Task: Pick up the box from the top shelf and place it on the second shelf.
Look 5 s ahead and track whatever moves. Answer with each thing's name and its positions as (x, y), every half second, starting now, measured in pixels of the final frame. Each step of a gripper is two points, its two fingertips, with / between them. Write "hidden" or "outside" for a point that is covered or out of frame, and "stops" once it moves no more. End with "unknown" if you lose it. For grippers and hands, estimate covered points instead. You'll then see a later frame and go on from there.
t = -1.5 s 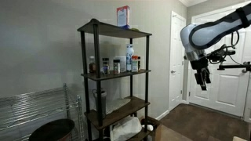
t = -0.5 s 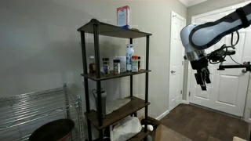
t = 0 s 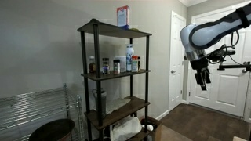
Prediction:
gripper: (209, 83)/(205, 90) (209, 83)/(205, 90) (200, 78)/(196, 84) (180, 65)/(174, 68) (168, 54)/(160, 55) (163, 47)/(155, 48) (164, 47)/(155, 48) (159, 40)/(151, 41) (152, 30)/(143, 29) (143, 21)/(134, 19) (136, 20)/(127, 17)

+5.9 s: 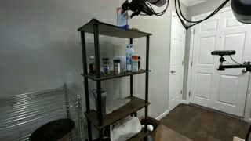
red, white and blue box: (123, 18) (123, 18) (123, 18) (124, 18) (129, 15) (136, 20) (143, 26) (148, 32) (150, 39) (152, 45) (149, 48)
gripper: (130, 17)/(122, 14) (128, 21)/(120, 18) (127, 21)/(120, 18) (126, 21)/(122, 19) (131, 18)/(127, 16) (139, 19)/(135, 17) (146, 24)/(142, 23) (150, 34)/(146, 33) (151, 41)/(147, 40) (156, 48)/(152, 47) (151, 47)/(147, 47)

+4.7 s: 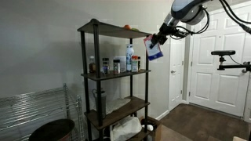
red, white and blue box: (153, 48) (146, 48) (145, 49) (146, 50) (146, 56) (142, 55) (140, 54) (137, 53) (132, 54) (132, 55) (131, 57)
gripper: (155, 49)/(151, 48) (148, 48)/(144, 48) (147, 50)/(143, 50) (147, 51)/(143, 50) (147, 57)/(143, 57) (143, 57)/(139, 56) (142, 55)/(137, 54) (139, 54)/(134, 54) (134, 55)/(130, 55) stops

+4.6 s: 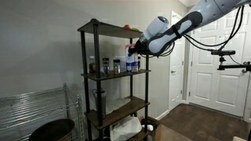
red, white and blue box: (131, 55) (131, 57) (131, 60) (128, 58) (125, 59) (123, 61) (122, 63) stops
gripper: (133, 56)/(129, 56) (133, 58)/(129, 57) (132, 60)/(128, 60) (131, 58)/(126, 58) (126, 59)/(122, 59) (125, 62)/(120, 61) (124, 62)/(120, 63) (124, 63)/(119, 63) (125, 63)/(119, 63) (128, 61)/(119, 61) (131, 64)/(122, 64)

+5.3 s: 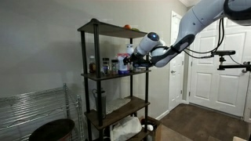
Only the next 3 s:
gripper: (134, 65)/(125, 64) (136, 64)/(127, 63) (135, 66)/(126, 65) (138, 73)/(130, 73) (141, 79)/(132, 80) (143, 77)/(134, 78) (146, 72)/(137, 73)

